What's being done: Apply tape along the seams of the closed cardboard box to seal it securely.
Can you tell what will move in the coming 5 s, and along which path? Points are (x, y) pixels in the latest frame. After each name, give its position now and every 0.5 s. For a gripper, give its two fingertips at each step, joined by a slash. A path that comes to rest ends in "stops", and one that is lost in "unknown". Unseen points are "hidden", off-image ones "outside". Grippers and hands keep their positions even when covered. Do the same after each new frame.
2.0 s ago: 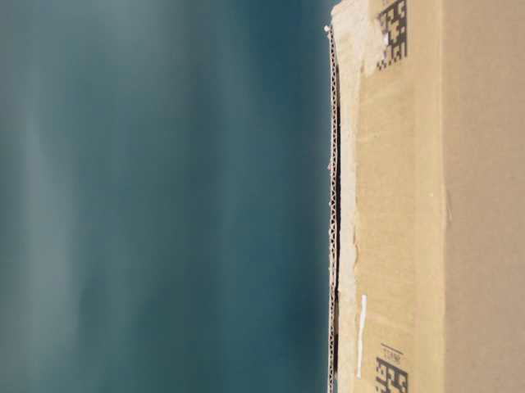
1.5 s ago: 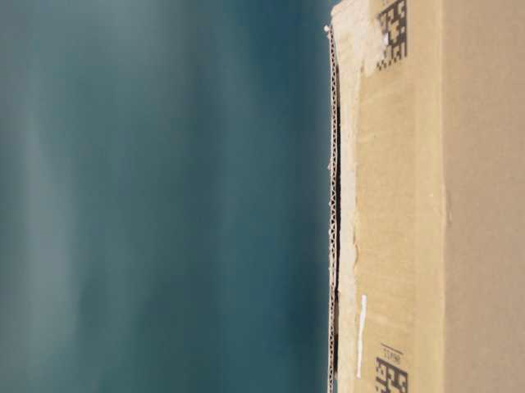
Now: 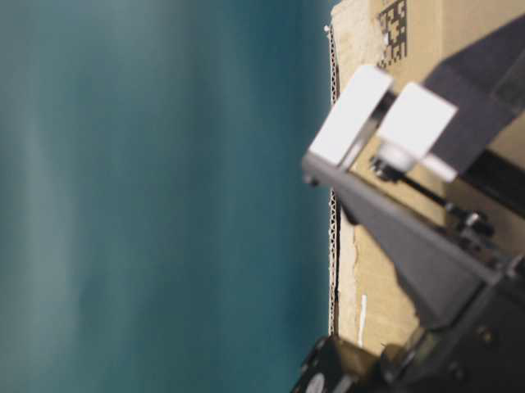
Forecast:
brown tape strip: hidden hidden hidden hidden (303, 85) (279, 181) (313, 198) (336, 209) stops
left gripper: (523, 4)/(523, 106) (523, 61)/(523, 74) (523, 49)/(523, 59) (371, 47)/(384, 57) (240, 113)/(258, 120) (206, 214)/(219, 217) (261, 227)/(271, 233) (302, 243)/(313, 251) (309, 251)/(319, 258) (314, 257)/(324, 264) (318, 262)/(328, 267)

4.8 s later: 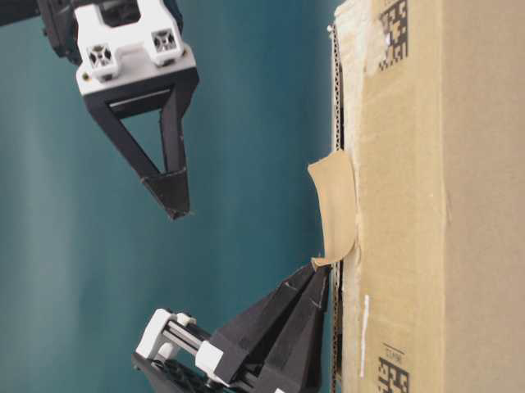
brown tape strip: (336, 209) (339, 212) (343, 216) (345, 218) (350, 222) (351, 227) (350, 234) (351, 242) (353, 246) (349, 248) (343, 248)
cardboard box flap with yellow sticker: (336, 209) (338, 209) (340, 209) (342, 209) (346, 209) (348, 209) (347, 209) (347, 209) (347, 209) (345, 209) (341, 209)
left gripper: (317, 261)/(327, 267) (319, 263)/(330, 266) (321, 264)/(333, 266) (325, 265)/(338, 265) (308, 252)/(350, 274) (300, 244)/(355, 283) (303, 248)/(353, 296) (304, 269)/(351, 321) (278, 286)/(325, 326) (214, 283)/(255, 302) (257, 281)/(270, 287)
right gripper: (180, 216)/(176, 217) (245, 217)/(238, 218) (309, 218)/(300, 219) (347, 218)/(337, 219) (352, 215)/(342, 215) (354, 213)/(345, 212) (353, 212)/(345, 211) (352, 213)/(344, 211) (351, 211)/(344, 209) (344, 208)/(337, 206) (275, 213)/(270, 212)

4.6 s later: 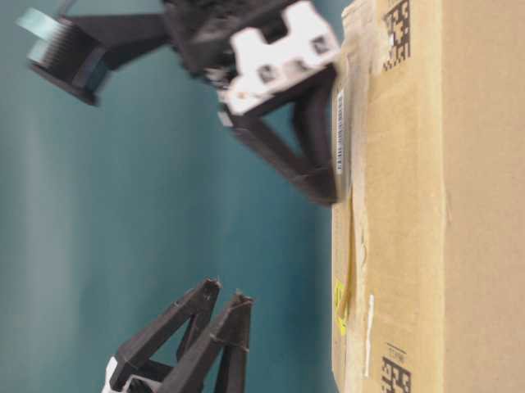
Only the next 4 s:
brown tape strip: (345, 248) (342, 248) (348, 251) (354, 255) (351, 254) (344, 253) (357, 252) (373, 251) (377, 251)
cardboard box flap with printed codes: (397, 201) (395, 201) (399, 201) (403, 201) (402, 201) (396, 201) (403, 201) (412, 201) (417, 201)
cardboard box flap with yellow sticker: (342, 209) (340, 209) (345, 209) (349, 209) (348, 209) (342, 209) (347, 209) (356, 209) (361, 209)
left gripper: (215, 283)/(245, 298) (266, 281)/(276, 284) (302, 279)/(312, 283) (339, 278)/(348, 282) (345, 303)/(355, 308) (319, 259)/(328, 264) (341, 255)/(351, 260) (372, 276)/(382, 280) (376, 315)/(386, 319)
right gripper: (331, 203)/(322, 201) (263, 214)/(259, 214) (305, 230)/(300, 229) (346, 246)/(340, 243) (350, 213)/(345, 210) (311, 242)/(306, 241) (330, 255)/(324, 255) (362, 246)/(356, 246) (375, 201)/(368, 200)

